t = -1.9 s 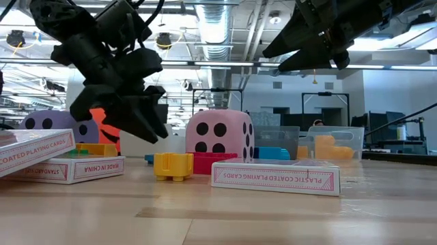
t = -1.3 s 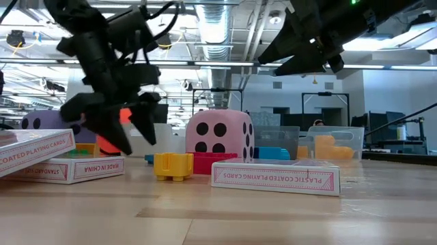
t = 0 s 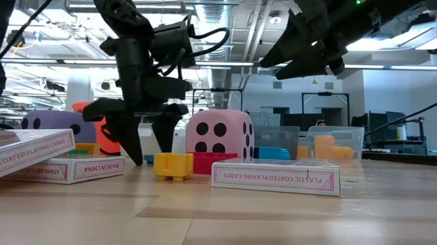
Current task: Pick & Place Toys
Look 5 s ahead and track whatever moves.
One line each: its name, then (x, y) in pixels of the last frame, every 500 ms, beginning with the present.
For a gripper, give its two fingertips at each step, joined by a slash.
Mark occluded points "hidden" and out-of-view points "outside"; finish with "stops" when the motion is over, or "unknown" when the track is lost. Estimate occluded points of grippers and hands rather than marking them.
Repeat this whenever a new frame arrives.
long blue building block: (168, 159) (164, 160) (164, 150) (192, 70) (192, 46) (192, 43) (196, 49) (205, 44) (213, 39) (228, 50) (243, 65)
robot's left gripper: (164, 159)/(137, 164) (148, 163)/(130, 164) (146, 159)/(134, 159) (184, 77)/(179, 76) (181, 63)/(175, 56) (180, 63)/(174, 55) (188, 65)/(183, 56) (197, 67)/(193, 57) (205, 59)/(200, 48) (208, 54)/(203, 42) (213, 44)/(204, 17)
robot's right gripper: (263, 65)/(276, 77) (263, 65)/(276, 77) (263, 65)/(276, 77) (261, 62)/(275, 75) (255, 46)/(258, 44) (237, 36)/(239, 25) (234, 31)/(231, 21) (233, 29)/(230, 18) (234, 30)/(231, 19) (233, 24)/(230, 18) (233, 28)/(233, 27)

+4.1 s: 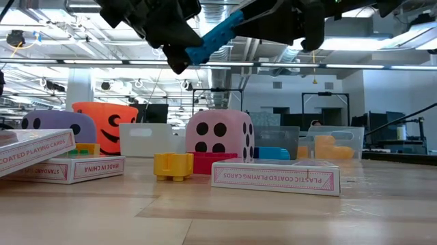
long blue building block: (215, 37) (231, 53) (247, 68) (262, 90) (268, 124) (269, 151) stops
pink foam die: (220, 138) (220, 138) (220, 138) (220, 138) (220, 138) (220, 138) (220, 138) (220, 138) (220, 138) (212, 138) (172, 139)
robot's left gripper: (205, 58)/(201, 47) (207, 54)/(203, 42) (209, 36)/(200, 7) (181, 17)/outside (179, 22)/(182, 3) (182, 23)/(182, 1) (192, 46)/(184, 19) (239, 77)/(239, 61) (262, 77)/(262, 76) (273, 109)/(273, 109) (192, 129)/(192, 129)
robot's right gripper: (234, 31)/(230, 19) (233, 25)/(231, 21) (235, 33)/(236, 32) (261, 91)/(264, 91) (266, 105)/(274, 104) (254, 108)/(266, 107) (271, 108)/(283, 119) (273, 107)/(288, 116) (277, 111)/(292, 117) (295, 119)/(312, 122) (306, 116)/(323, 118)

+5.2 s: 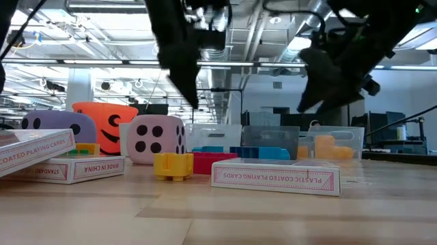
rounded blue building block: (260, 154) (260, 154) (260, 154) (260, 154) (260, 154) (260, 154) (260, 154) (259, 153) (257, 152) (273, 130) (300, 95)
robot's left gripper: (195, 107)/(195, 107) (190, 39)/(190, 39) (165, 24)/(165, 24) (132, 31)/(132, 31) (133, 11)/(133, 11) (133, 10)/(133, 10) (133, 9)/(133, 9) (133, 9)/(133, 9) (133, 9)/(133, 9) (133, 9)/(133, 9) (132, 13)/(132, 13)
robot's right gripper: (299, 111)/(316, 114) (295, 75)/(311, 89) (274, 31)/(293, 54) (301, 113)/(317, 118) (274, 120)/(297, 123) (242, 121)/(282, 127) (245, 145)/(288, 149) (247, 158)/(289, 163) (254, 159)/(282, 162) (250, 124)/(278, 127) (291, 97)/(318, 94)

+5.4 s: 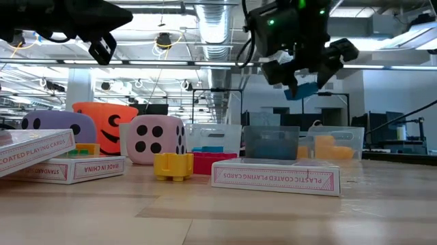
rounded blue building block: (302, 91) (312, 103) (318, 142) (318, 142) (318, 142) (318, 142) (318, 142) (318, 142) (318, 142) hidden (318, 142)
playing card box: (276, 176) (276, 176) (276, 176) (276, 176) (276, 176) (276, 176) (276, 176) (276, 176) (277, 176) (282, 177) (227, 139)
robot's left gripper: (131, 16)/(131, 16) (131, 16)/(131, 16) (130, 19)/(130, 19) (120, 8)/(120, 8) outside outside outside outside outside (105, 23)/(105, 23) (115, 15)/(115, 15)
robot's right gripper: (293, 95)/(315, 88) (304, 104)/(327, 91) (291, 102)/(316, 90) (247, 6)/(281, 42) (242, 48)/(269, 82) (259, 117)/(276, 127) (255, 132)/(269, 142) (261, 136)/(273, 145) (279, 146)/(286, 151) (295, 213)/(297, 192) (229, 148)/(243, 154)

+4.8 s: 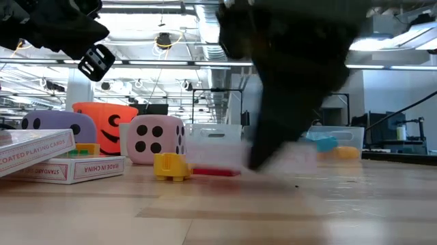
playing card box: (251, 156) (193, 114) (187, 66) (213, 72) (221, 76) (219, 93) (217, 113) (216, 131) (214, 142) stops
robot's left gripper: (106, 32)/(106, 32) outside (144, 10)/(144, 10) (124, 2)/(124, 2) outside (121, 3)/(121, 3) (121, 3)/(121, 3) (121, 3)/(121, 3) (121, 2)/(121, 2) outside (128, 6)/(128, 6)
robot's right gripper: (255, 164)/(266, 164) (195, 119)/(216, 128) (169, 59)/(195, 59) (212, 85)/(236, 78) (212, 83)/(233, 74) (209, 104)/(226, 102) (207, 110)/(229, 108) (203, 108)/(218, 107) (189, 77)/(203, 75) (109, 24)/(141, 36) (81, 90)/(122, 98)

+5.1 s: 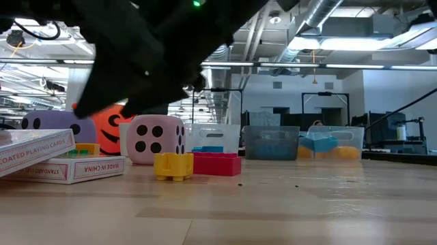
playing card box: (29, 150) (29, 150) (29, 150) (29, 150) (29, 150) (29, 150) (18, 150) hidden hidden hidden hidden
playing card box: (60, 169) (60, 169) (60, 169) (60, 169) (60, 169) (60, 169) (60, 169) (63, 168) (66, 169) (69, 169) (76, 169)
robot's left gripper: (128, 7)/(128, 7) (127, 20)/(127, 20) stops
robot's right gripper: (82, 110)/(123, 114) (71, 120)/(118, 128) (90, 128)/(132, 132) (89, 127)/(133, 133) (94, 126)/(137, 134) (86, 118)/(127, 126) (45, 139)/(94, 140) (38, 160)/(88, 157) (39, 144)/(88, 147) (50, 153)/(95, 151) (66, 158)/(108, 155)

